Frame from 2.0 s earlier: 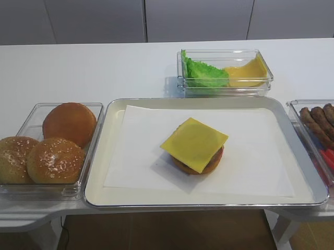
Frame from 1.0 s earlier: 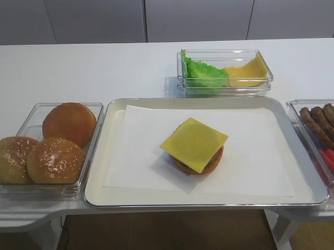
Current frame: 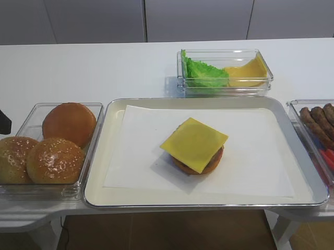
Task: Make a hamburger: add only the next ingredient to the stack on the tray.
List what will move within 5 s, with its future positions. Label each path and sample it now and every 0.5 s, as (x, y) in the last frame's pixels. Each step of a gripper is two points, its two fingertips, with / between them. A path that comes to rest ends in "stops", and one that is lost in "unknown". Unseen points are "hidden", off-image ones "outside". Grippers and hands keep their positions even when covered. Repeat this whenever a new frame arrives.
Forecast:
sesame top bun: (15, 160) (15, 160) (15, 160) (15, 160) (15, 160) (14, 160) (13, 158) (12, 157) (13, 147) (22, 112) (55, 78)
robot's left gripper: outside/(7, 126) outside/(3, 130) outside/(9, 138) outside/(13, 149) outside/(14, 149) (0, 154)/(12, 149) (1, 155)/(12, 150) outside/(8, 145) (1, 137)/(7, 135) (2, 99)/(8, 96) (33, 69)/(37, 65)

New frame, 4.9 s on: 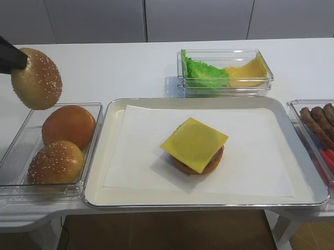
sesame top bun: (37, 79) (114, 77) (180, 102) (209, 110) (211, 110) (211, 110) (209, 113) (205, 119) (204, 123) (204, 125) (203, 127)
robot's left gripper: (20, 68)/(25, 64) (96, 67)/(101, 64) (169, 91)/(173, 87) (196, 99)/(200, 95) (197, 102)/(201, 97) (193, 113)/(197, 109) (196, 106)/(199, 102) (192, 108)/(195, 105) (191, 114)/(194, 111) (191, 115)/(194, 112) (190, 119)/(194, 114)

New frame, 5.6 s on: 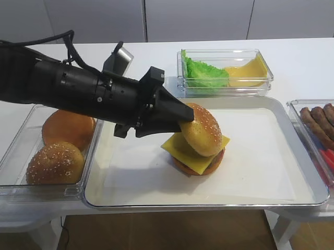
sesame top bun: (200, 130) (197, 133) (193, 135) (191, 135) (193, 136) (194, 136) (192, 136) (193, 136) (195, 138) stops
robot's left gripper: (184, 127)/(193, 118) (180, 133)/(192, 123) (176, 137)/(192, 123) (173, 135)/(190, 121) (178, 139)/(196, 126) (176, 139)/(198, 125) (171, 135)/(193, 120) (172, 136)/(194, 121) (172, 139)/(194, 125) (168, 135)/(190, 122) (158, 112)/(181, 101)

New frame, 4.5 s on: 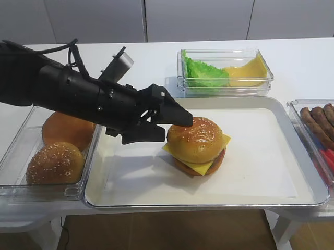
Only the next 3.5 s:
robot's left gripper: (168, 135)/(190, 122) (157, 111)/(180, 100) (86, 89)/(111, 81) outside/(15, 98) outside outside stops

